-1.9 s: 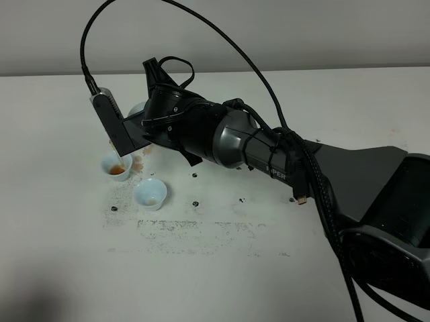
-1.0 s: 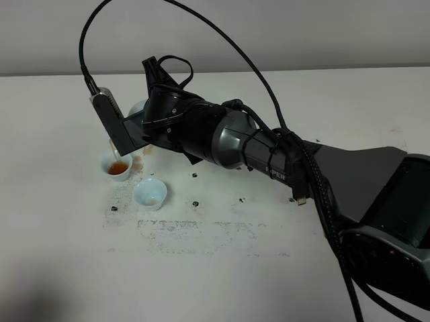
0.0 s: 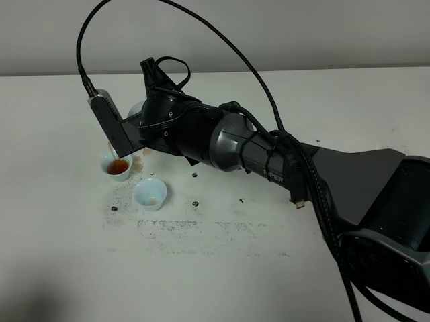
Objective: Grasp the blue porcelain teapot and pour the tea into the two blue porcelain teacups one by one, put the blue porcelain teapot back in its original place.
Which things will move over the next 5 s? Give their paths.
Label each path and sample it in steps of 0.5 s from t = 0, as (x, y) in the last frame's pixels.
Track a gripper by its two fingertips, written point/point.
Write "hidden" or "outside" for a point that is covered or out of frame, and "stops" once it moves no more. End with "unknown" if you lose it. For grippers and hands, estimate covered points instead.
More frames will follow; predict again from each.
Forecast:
blue porcelain teapot: (144, 125) (144, 124) (144, 124) (143, 126) (144, 129) (147, 132) (152, 135) (158, 138) (163, 135) (167, 129) (189, 119)
black robot gripper: (166, 123)/(165, 116) (167, 122)/(165, 115) (167, 122)/(165, 115) (166, 124)/(164, 117) (167, 131)/(166, 124) (171, 137)/(170, 130) (176, 141)/(177, 135) (181, 146)/(183, 140) (186, 144)/(189, 138) (192, 138)/(194, 132) (216, 128)/(218, 121)

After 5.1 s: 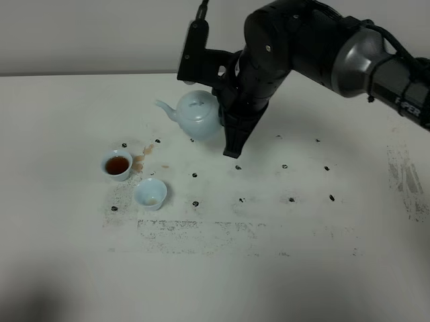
blue porcelain teapot: (198, 115) (199, 141) (196, 156) (189, 162) (188, 161) (186, 160) (181, 163) (178, 164) (178, 164) (179, 166) (180, 171)
black robot gripper: (225, 125)/(228, 118) (229, 145)/(229, 138) (226, 158)/(225, 151) (219, 163)/(218, 155) (217, 163)/(215, 155) (215, 161)/(214, 154) (210, 164)/(208, 157) (206, 164)/(205, 157) (206, 163)/(205, 155) (207, 165)/(205, 158) (207, 170)/(206, 163)

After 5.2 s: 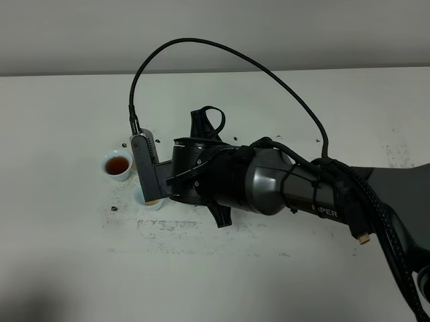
black robot gripper: (208, 172)/(206, 165) (204, 169)/(203, 161) (203, 165)/(200, 158) (200, 166)/(198, 159) (197, 169)/(195, 161) stops

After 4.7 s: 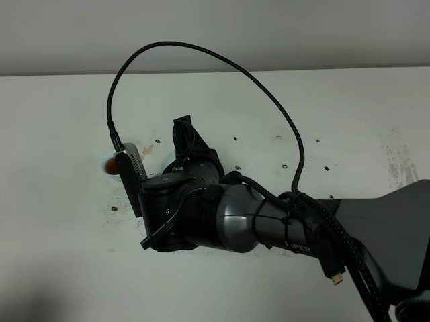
blue porcelain teapot: (176, 174) (176, 173) (177, 173) (177, 172) (177, 176) (177, 175) (198, 150) (204, 152) (198, 163) (198, 148) (223, 127)
black robot gripper: (198, 170)/(196, 163) (198, 170)/(196, 162) (199, 169)/(196, 162) (199, 169)/(196, 162) (199, 173)/(197, 166) (202, 176)/(201, 169) (222, 161)/(224, 155) (225, 168)/(229, 162) (219, 179)/(223, 173) (219, 165)/(223, 159) (244, 144)/(248, 138)

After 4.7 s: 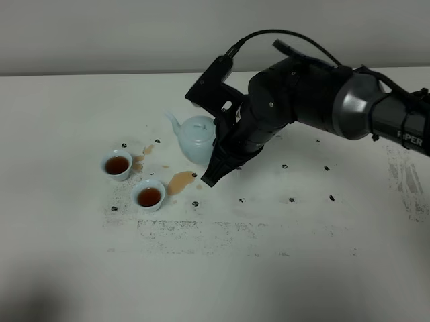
blue porcelain teapot: (199, 140) (237, 119) (275, 98) (309, 84) (327, 103) (324, 124) stops
black robot gripper: (220, 157)/(224, 151) (257, 137)/(261, 131) (293, 116)/(298, 112) (326, 104)/(331, 100) (339, 124)/(345, 122) (335, 145)/(341, 142) (335, 143)/(341, 140) (335, 146)/(341, 143) (329, 147)/(346, 142) (324, 135)/(345, 130) (349, 113)/(351, 91)

